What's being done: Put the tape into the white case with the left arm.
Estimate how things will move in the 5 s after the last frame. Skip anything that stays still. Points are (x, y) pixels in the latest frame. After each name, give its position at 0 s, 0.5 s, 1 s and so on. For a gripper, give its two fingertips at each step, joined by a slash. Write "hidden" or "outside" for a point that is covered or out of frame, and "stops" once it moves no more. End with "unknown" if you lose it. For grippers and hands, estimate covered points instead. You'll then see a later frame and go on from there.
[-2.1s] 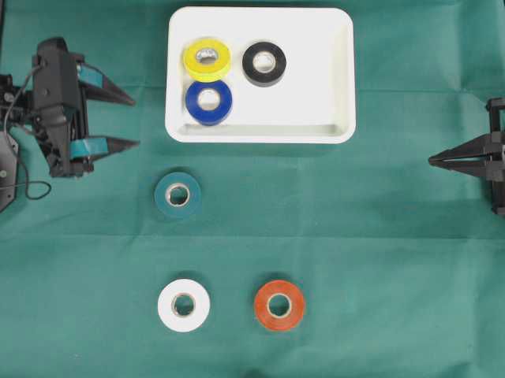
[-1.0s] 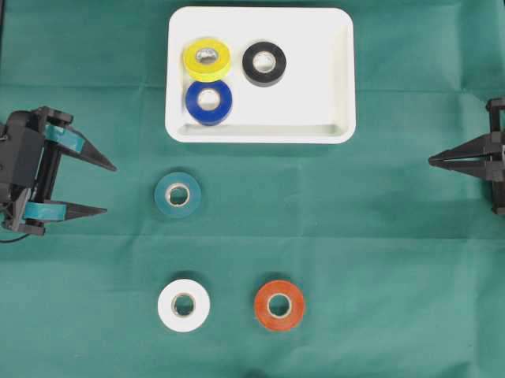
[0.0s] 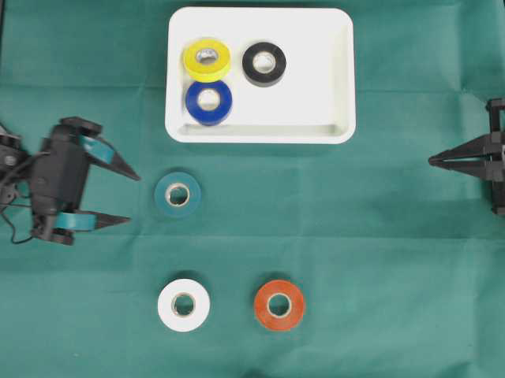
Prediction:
red tape roll: (279, 306) (279, 306) (279, 306) (279, 306) (279, 306) (279, 306) (279, 302) (279, 300) (280, 299) (280, 270) (277, 182)
robot's left gripper: (138, 178)/(126, 222) (202, 201)/(190, 245) (261, 227)/(249, 270) (294, 256)/(280, 299) (296, 265)/(282, 306) (299, 267)/(285, 307) (299, 269)/(287, 307) (295, 282)/(290, 295) (299, 283)/(294, 298) (295, 252)/(290, 267) (286, 160)/(283, 174)

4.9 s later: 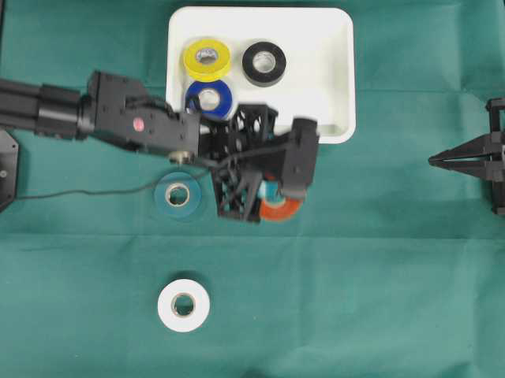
red tape roll: (279, 197) (272, 125) (262, 99) (266, 104) (268, 108) stops
robot's left gripper: (287, 177)/(284, 191) (277, 99)/(277, 113) (265, 73)/(266, 87) (264, 65)/(267, 98) (255, 58)/(259, 108) (216, 66)/(219, 120) (161, 71)/(165, 126) (115, 79)/(121, 135) (100, 82)/(106, 138) (106, 130)/(99, 187) (101, 161)/(89, 216)

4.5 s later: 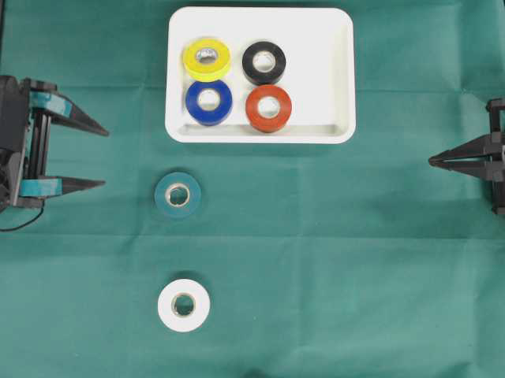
teal tape roll: (178, 195) (178, 195) (178, 195) (178, 195) (178, 195) (178, 195) (178, 195) (181, 196) (177, 197) (191, 184) (219, 164)
robot's left gripper: (106, 129)/(100, 186) (101, 161)/(89, 216) (103, 162)/(91, 217) (129, 169)/(118, 223) (166, 181)/(157, 232) (175, 186)/(166, 235) (186, 192)/(178, 240) (183, 210)/(181, 222) (177, 209)/(175, 222) (178, 207)/(176, 221) (220, 172)/(219, 185)

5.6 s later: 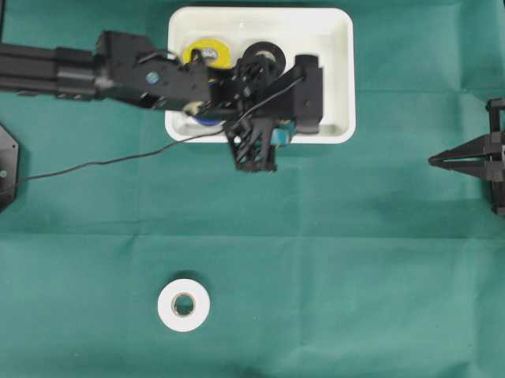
teal tape roll: (286, 115) (309, 93) (310, 98) (312, 102) stops
robot's left gripper: (292, 125)/(292, 138) (319, 101)/(320, 114) (319, 94)/(320, 120) (305, 88)/(307, 133) (254, 88)/(256, 135) (195, 91)/(196, 140) (143, 96)/(144, 146) (135, 109)/(134, 159) (133, 158)/(121, 208) (117, 195)/(97, 244) (112, 208)/(89, 255)

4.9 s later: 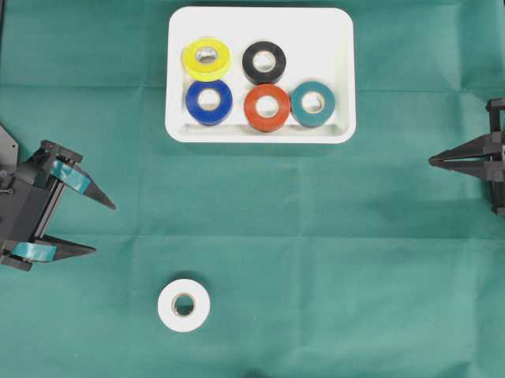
white tape roll: (184, 305) (184, 305) (184, 305) (184, 305) (184, 305) (184, 305) (184, 305) (187, 300) (185, 301) (206, 256) (252, 169)
robot's left gripper: (112, 208)/(89, 255) (112, 208)/(89, 255) (127, 223)/(103, 268) (173, 253)/(148, 298) (192, 267)/(167, 310) (201, 269)/(178, 309) (214, 271)/(192, 309) (207, 283)/(200, 296) (200, 283)/(192, 297) (213, 243)/(207, 257) (259, 140)/(256, 155)

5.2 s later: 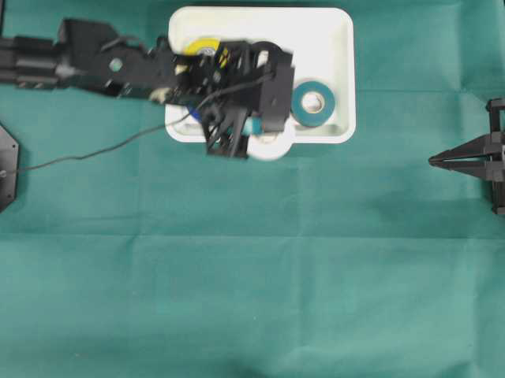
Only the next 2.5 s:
white tape roll: (270, 135) (291, 69) (294, 74) (308, 53) stops
robot's left gripper: (275, 110)/(273, 125) (296, 44)/(296, 58) (297, 32)/(296, 72) (272, 35)/(273, 82) (233, 79)/(233, 128) (181, 99)/(182, 150)

